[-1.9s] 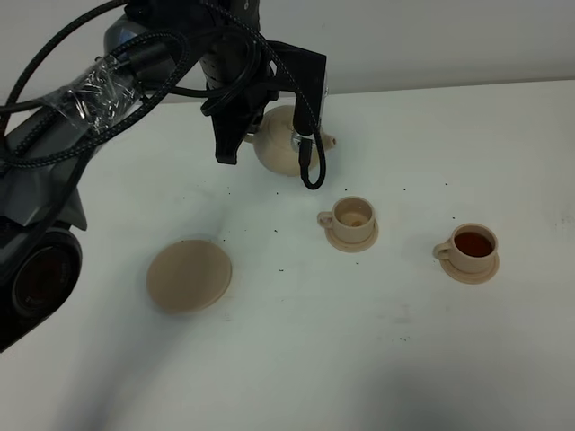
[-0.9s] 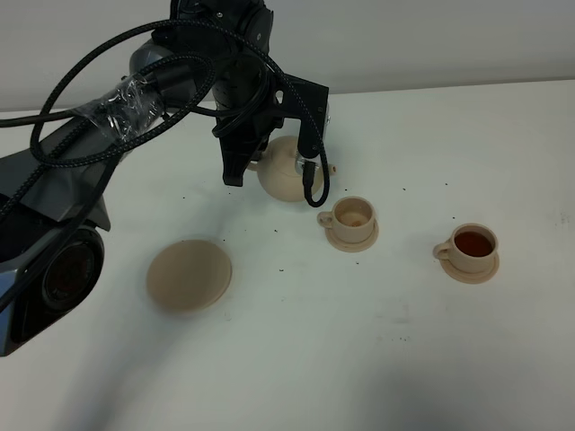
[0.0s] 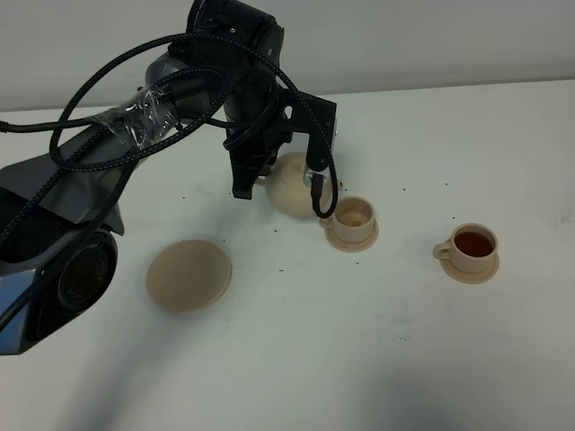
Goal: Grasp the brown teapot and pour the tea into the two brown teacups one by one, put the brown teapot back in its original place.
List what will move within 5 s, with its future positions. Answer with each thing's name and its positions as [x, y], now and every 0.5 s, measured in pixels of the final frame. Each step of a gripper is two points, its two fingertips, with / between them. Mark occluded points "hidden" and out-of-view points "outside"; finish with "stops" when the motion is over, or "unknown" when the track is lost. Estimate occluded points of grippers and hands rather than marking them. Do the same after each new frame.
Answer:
brown teapot: [297, 184] [295, 176] [297, 165] [303, 162] [313, 163] [316, 165] [318, 171] [312, 170] [312, 168] stops
black robot gripper: [260, 181]/[265, 172] [261, 166]/[267, 157] [265, 148]/[272, 139] [273, 140]/[280, 132] [283, 138]/[289, 130] [288, 138]/[295, 129] [290, 142]/[296, 134] [286, 141]/[292, 133] [286, 138]/[292, 131] [287, 136]/[294, 129] [289, 134]/[295, 127]

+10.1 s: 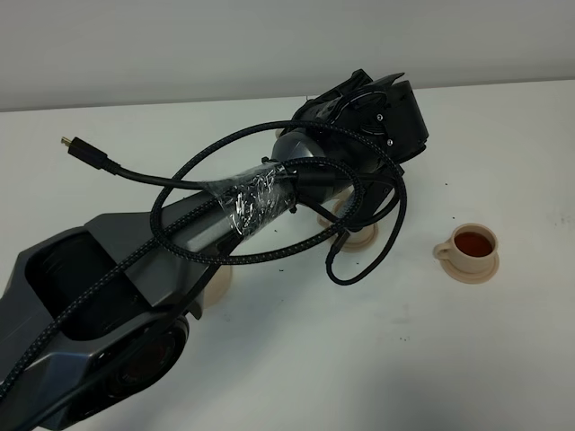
brown teapot: [325, 168] [329, 170] [336, 163] [344, 149] [340, 153] [346, 166] [260, 185] [227, 218] [195, 252] [181, 266] [178, 272]
black robot gripper: [295, 136]/[301, 128] [296, 140]/[303, 132] [301, 147]/[307, 139] [306, 152]/[312, 143] [300, 160]/[305, 151] [306, 174]/[312, 166] [219, 195]/[225, 186] [187, 230]/[192, 221] [155, 265]/[159, 256] [141, 281]/[145, 272] [138, 288]/[142, 279]

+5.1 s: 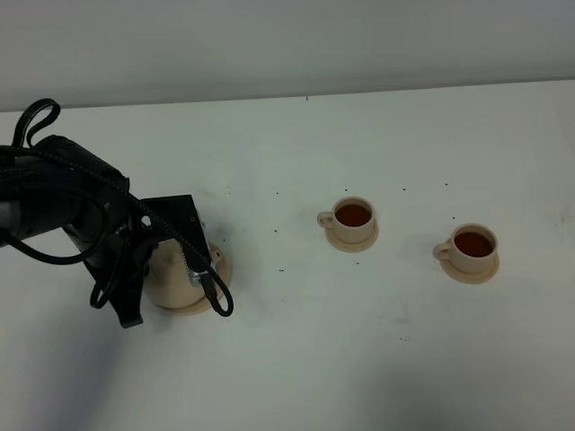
black robot gripper: [137, 290]/[141, 281] [137, 291]/[141, 282] [137, 291]/[137, 276] [137, 291]/[134, 271] outside outside outside outside outside outside outside

